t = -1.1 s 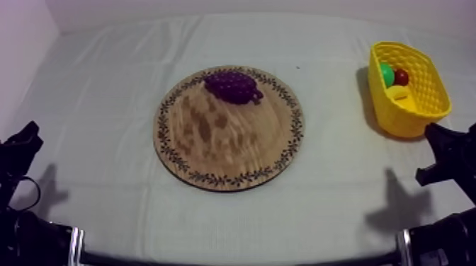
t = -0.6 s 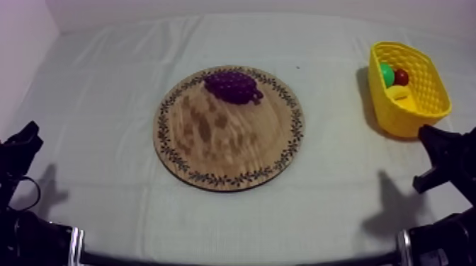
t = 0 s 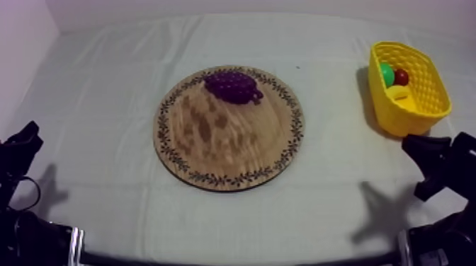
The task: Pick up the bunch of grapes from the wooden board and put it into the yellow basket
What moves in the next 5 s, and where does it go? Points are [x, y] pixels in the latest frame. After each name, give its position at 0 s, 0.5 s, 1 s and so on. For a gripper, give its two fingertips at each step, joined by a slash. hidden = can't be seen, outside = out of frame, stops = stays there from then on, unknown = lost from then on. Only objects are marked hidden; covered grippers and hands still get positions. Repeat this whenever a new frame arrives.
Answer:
purple bunch of grapes: [233, 87] [233, 87] [233, 87] [233, 87] [233, 87] [233, 87] [233, 87] [233, 87] [233, 86] [233, 81] [231, 60]
robot's right gripper: [407, 140]/[408, 140] [403, 85]/[403, 85] [345, 37]/[345, 37] [290, 22]/[290, 21] [258, 18]/[259, 18] [252, 37]/[266, 7] [244, 67]/[263, 28] [236, 93]/[252, 56] [230, 103]/[246, 67] [233, 95]/[244, 71] [230, 71]/[242, 44]

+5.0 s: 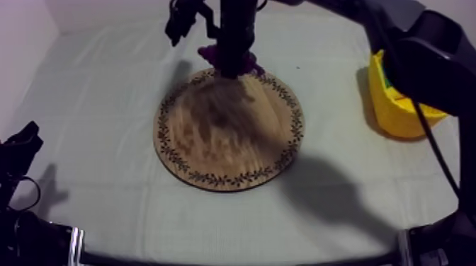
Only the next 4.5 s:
purple bunch of grapes: [231, 60] [253, 24] [325, 17] [397, 30] [424, 60] [415, 94] [416, 103] stops
robot's right gripper: [230, 71]/[242, 44] [243, 34]/[260, 6] [319, 32]/[342, 13] [391, 37]/[417, 28] [411, 62]/[436, 56] [395, 77]/[428, 71] [415, 63]/[436, 57] [438, 76]/[445, 73] [439, 106]/[440, 106] [427, 137]/[427, 137]

